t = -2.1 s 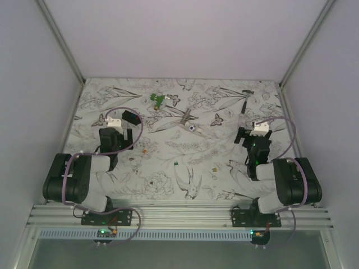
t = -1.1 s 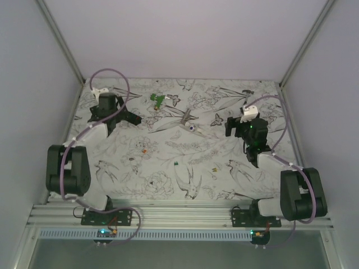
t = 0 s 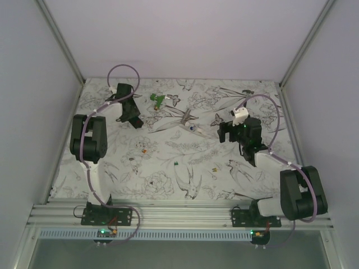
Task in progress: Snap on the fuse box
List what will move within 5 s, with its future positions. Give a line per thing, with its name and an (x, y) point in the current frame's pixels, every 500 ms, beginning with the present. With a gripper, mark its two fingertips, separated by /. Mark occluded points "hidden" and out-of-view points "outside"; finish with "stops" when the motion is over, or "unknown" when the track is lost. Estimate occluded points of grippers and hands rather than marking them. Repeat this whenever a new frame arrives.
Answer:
black fuse box: (134, 120) (146, 133) (173, 143) (193, 150) (191, 151) (186, 150) stops
robot's left gripper: (130, 120)/(138, 116) (144, 131)/(151, 130) (173, 139)/(179, 143) (194, 145)/(198, 151) (185, 146)/(191, 157) (176, 141)/(183, 152) (160, 139)/(172, 147) (138, 149)/(148, 149) (140, 150)/(148, 149) (148, 154)/(157, 153) (145, 157)/(159, 156)
robot's right gripper: (218, 131)/(235, 125) (214, 131)/(231, 126) (216, 138)/(232, 134) (219, 139)/(236, 138) (219, 141)/(236, 141) (219, 141)/(235, 141) (217, 143)/(234, 142) stops

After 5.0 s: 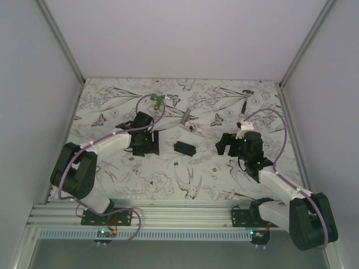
small orange fuse: hidden hidden hidden (148, 151) (148, 151) (150, 150) (163, 146) (174, 142) hidden hidden hidden
robot's left gripper: (144, 155)/(158, 154) (141, 147)/(153, 148) (145, 152)/(155, 152) (146, 151)/(153, 152) (146, 151)/(151, 150) (148, 151)/(152, 150) (156, 144)/(159, 144) (173, 139)/(176, 139) (181, 136)/(184, 136) stops
robot's right gripper: (216, 144)/(233, 143) (216, 145)/(233, 144) (216, 145)/(233, 144) (216, 145)/(233, 144) (216, 145)/(233, 144) (216, 145)/(232, 144) (206, 146)/(221, 143) (186, 147)/(195, 141) (181, 144)/(185, 141) stops

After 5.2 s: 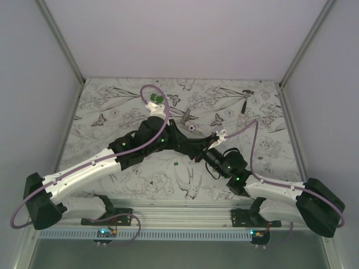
small orange fuse: hidden hidden (187, 134) (185, 139) (183, 144) (183, 146) (183, 146) hidden hidden (167, 147) (171, 149)
robot's left gripper: (183, 137)/(186, 137) (183, 137)/(187, 137) (174, 131)/(185, 136) (177, 135)/(180, 141) (181, 142)/(182, 146) (182, 143)/(183, 146) (182, 145)/(183, 147) (181, 144)/(181, 145) (168, 139)/(169, 139) (165, 144)/(166, 144) (170, 147)/(170, 147)
robot's right gripper: (181, 141)/(185, 139) (183, 140)/(183, 140) (186, 136)/(186, 136) (184, 142)/(184, 142) (182, 148)/(182, 148) (182, 149)/(182, 149) (182, 150)/(182, 150) (182, 148)/(182, 146) (184, 134)/(188, 132) (180, 142)/(184, 140) (177, 147)/(182, 145)

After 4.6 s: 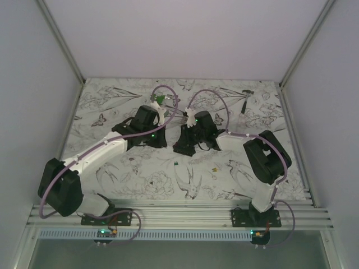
black fuse box: (184, 149) (183, 153) (183, 153) (180, 153) stops
small orange fuse: (167, 147) (173, 150) (180, 150) (180, 150) (178, 150) (178, 150) (177, 150) (177, 150) hidden hidden hidden
robot's left gripper: (166, 144)/(166, 145) (173, 148)/(173, 148) (181, 148)/(182, 149) stops
robot's right gripper: (178, 143)/(182, 141) (180, 147)/(186, 144) (196, 148)/(199, 147) (191, 152)/(194, 151) (184, 158)/(186, 157) (193, 151)/(196, 150) (203, 148)/(214, 145) (203, 147)/(217, 143) stops

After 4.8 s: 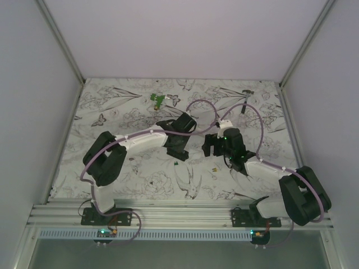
robot's right gripper: (203, 147)/(217, 143) (203, 147)/(218, 143) (199, 148)/(213, 145) (196, 149)/(206, 148) (192, 152)/(199, 152) (189, 154)/(195, 154) (187, 154)/(192, 154) stops

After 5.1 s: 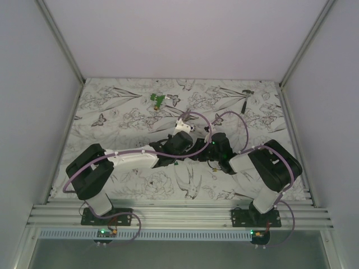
black fuse box: (181, 153) (181, 153) (181, 153) (181, 153) (182, 152) (181, 153) (179, 155) (176, 156) (176, 157) (180, 158) (186, 160)
small orange fuse: hidden hidden hidden hidden hidden hidden hidden hidden (177, 154) (182, 155) (188, 157)
robot's left gripper: (177, 149)/(177, 149) (177, 149)/(178, 149) (177, 150)/(178, 150) (178, 149)/(179, 149) (179, 148)/(180, 149) (181, 146)/(182, 146) (180, 152)/(181, 152) (176, 153)/(185, 156) (164, 148)/(173, 148) (169, 153)/(176, 151) (177, 160)/(184, 158)
robot's right gripper: (185, 155)/(190, 154) (185, 155)/(190, 154) (185, 155)/(189, 155) (185, 155)/(189, 155) (185, 155)/(189, 155) (185, 155)/(189, 155) (187, 153)/(192, 153) (193, 154)/(199, 153) (187, 159)/(193, 158) (188, 160)/(194, 159) (189, 153)/(196, 152)

